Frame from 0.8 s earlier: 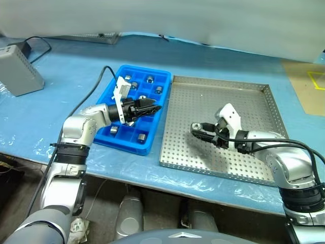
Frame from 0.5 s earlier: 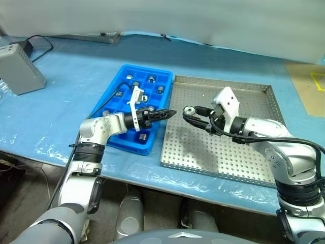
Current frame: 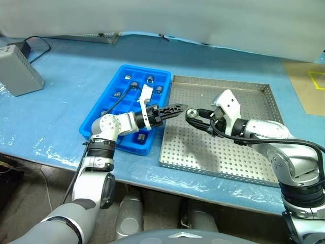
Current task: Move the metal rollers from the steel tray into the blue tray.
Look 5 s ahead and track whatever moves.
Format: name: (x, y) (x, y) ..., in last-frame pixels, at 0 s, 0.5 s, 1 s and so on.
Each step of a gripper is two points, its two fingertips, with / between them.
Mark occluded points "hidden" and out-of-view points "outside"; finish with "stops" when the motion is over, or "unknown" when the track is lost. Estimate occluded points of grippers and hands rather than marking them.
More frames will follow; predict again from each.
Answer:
metal roller: (192, 114) (190, 110) (190, 110) (190, 109) (188, 108) (159, 80) (138, 79) (133, 93) (128, 105) hidden hidden
left gripper: (188, 106)/(181, 112) (195, 108)/(188, 115) (195, 108)/(189, 114) (195, 107)/(189, 113) (193, 106)/(188, 111) (164, 77)/(161, 84) (142, 77)/(139, 82) (138, 92)/(132, 93) (138, 105)/(123, 103) (162, 106)/(152, 94) (173, 110)/(164, 95)
right gripper: (186, 118)/(193, 111) (184, 116)/(192, 107) (183, 116)/(192, 107) (183, 115)/(192, 107) (181, 115)/(192, 106) (180, 116)/(190, 107) (177, 118)/(187, 108) (176, 118)/(186, 108) (175, 118)/(185, 108) (196, 119)/(207, 110) (205, 124)/(217, 117)

